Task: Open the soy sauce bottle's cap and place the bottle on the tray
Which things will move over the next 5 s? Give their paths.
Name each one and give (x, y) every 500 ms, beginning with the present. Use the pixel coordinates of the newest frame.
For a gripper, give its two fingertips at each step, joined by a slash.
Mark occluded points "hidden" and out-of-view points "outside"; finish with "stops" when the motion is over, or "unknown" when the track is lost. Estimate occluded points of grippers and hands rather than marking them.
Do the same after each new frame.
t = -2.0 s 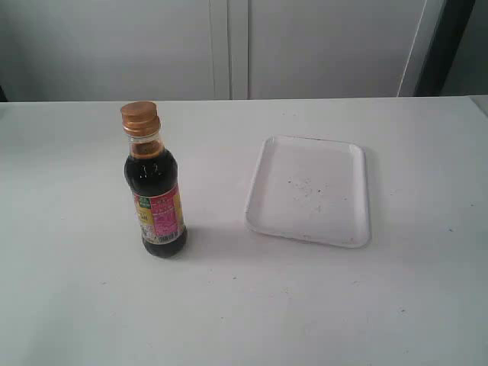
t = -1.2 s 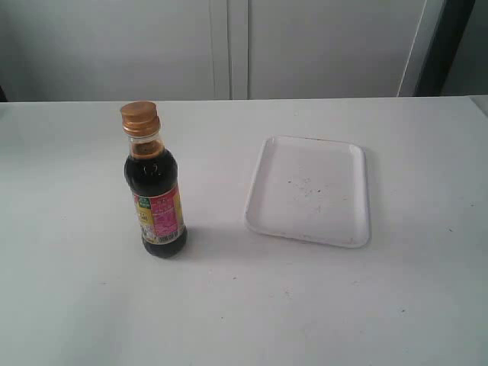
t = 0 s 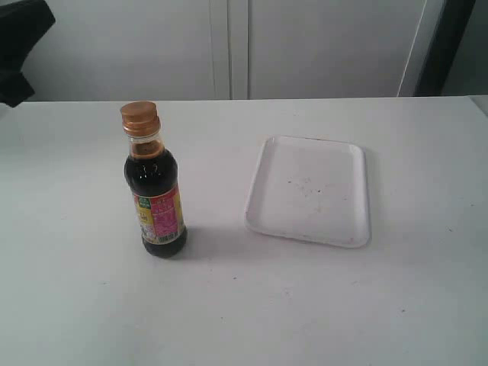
robot's left gripper: (45, 6)/(49, 7) (79, 32)/(113, 40) (145, 60)/(174, 83) (157, 87)/(186, 108) (150, 107)/(183, 138) (150, 135)/(184, 164) (156, 171)/(190, 197) (158, 175)/(193, 199) (162, 171)/(197, 194) (172, 178)/(195, 196) (173, 179)/(196, 199)

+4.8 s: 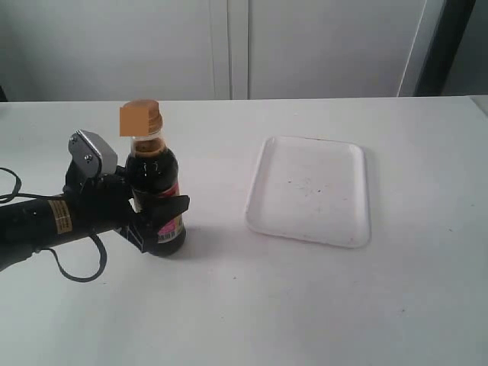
robot's right gripper: outside outside outside outside outside outside (472, 87)/(472, 87) (346, 142)/(346, 142) (228, 177)/(228, 177) (162, 178)/(162, 178) (128, 145)/(128, 145)

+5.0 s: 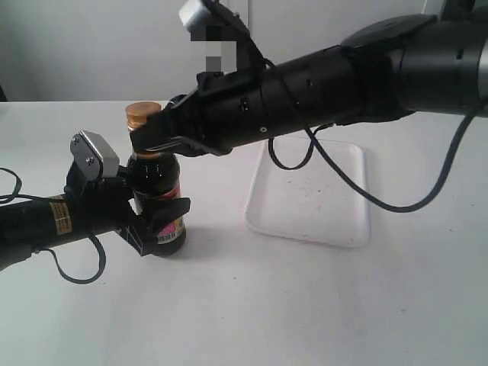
robot's right gripper: (128, 145)/(128, 145) (129, 137)/(129, 137) (138, 128)/(138, 128) (139, 102)/(139, 102) (155, 70)/(155, 70) (134, 85)/(134, 85) (208, 152)/(208, 152) (309, 177)/(309, 177) (397, 153)/(397, 153) (463, 124)/(463, 124) (469, 102)/(469, 102)

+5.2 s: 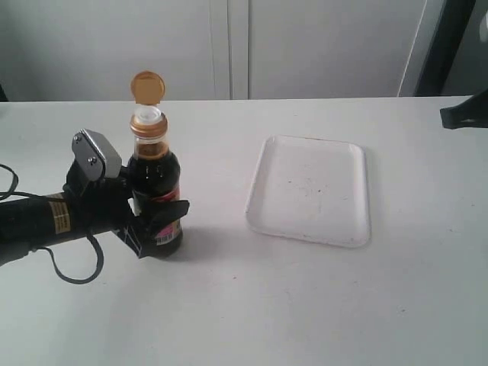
dark soy sauce bottle with orange flip cap: (155, 178) (153, 143) (216, 125) (243, 121) (268, 118) (294, 115) (309, 123) (309, 129) (313, 131) (323, 128) (323, 129)
robot's left gripper: (173, 178)/(195, 202) (175, 146)/(200, 170) (232, 126)/(261, 154) (267, 119)/(297, 145) (291, 117)/(321, 139) (310, 117)/(339, 137) (321, 128)/(351, 148) (321, 134)/(351, 153) (321, 134)/(351, 154) (319, 118)/(360, 145) (320, 116)/(361, 143)

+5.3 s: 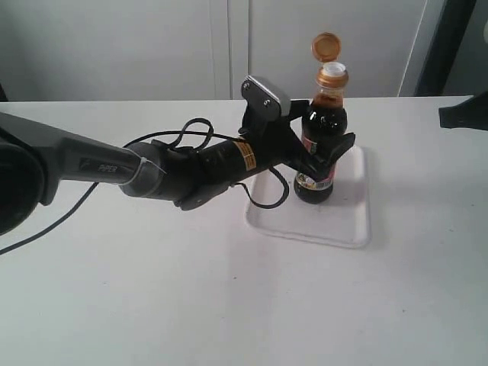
robot's left gripper: (318, 106)/(364, 133) (323, 78)/(371, 105) (316, 64)/(367, 85) (321, 41)/(373, 60) (319, 4)/(376, 22) outside/(364, 12) (325, 17)/(327, 19) outside outside (131, 58)/(133, 60) (99, 114)/(102, 116)
robot's right gripper: (470, 108)/(470, 108) (470, 108)/(470, 108) (470, 108)/(470, 108) (470, 108)/(470, 108) (470, 107)/(470, 107) (470, 105)/(470, 105) (470, 104)/(470, 104) (470, 104)/(470, 104) (470, 104)/(470, 104) (471, 101)/(471, 101) (469, 120)/(469, 120)

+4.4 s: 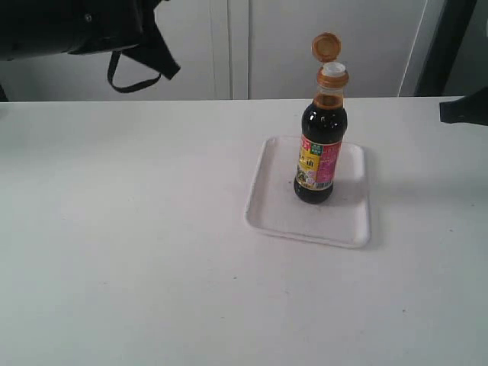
robot's left gripper: (140, 27)/(143, 29) (114, 118)/(117, 120) (79, 95)/(82, 97) (42, 102)/(46, 104) (14, 106)/(18, 108) outside outside outside outside outside outside
robot's right gripper: (470, 102)/(471, 102) (469, 113)/(469, 113) (483, 151)/(483, 151) outside outside outside outside outside stops

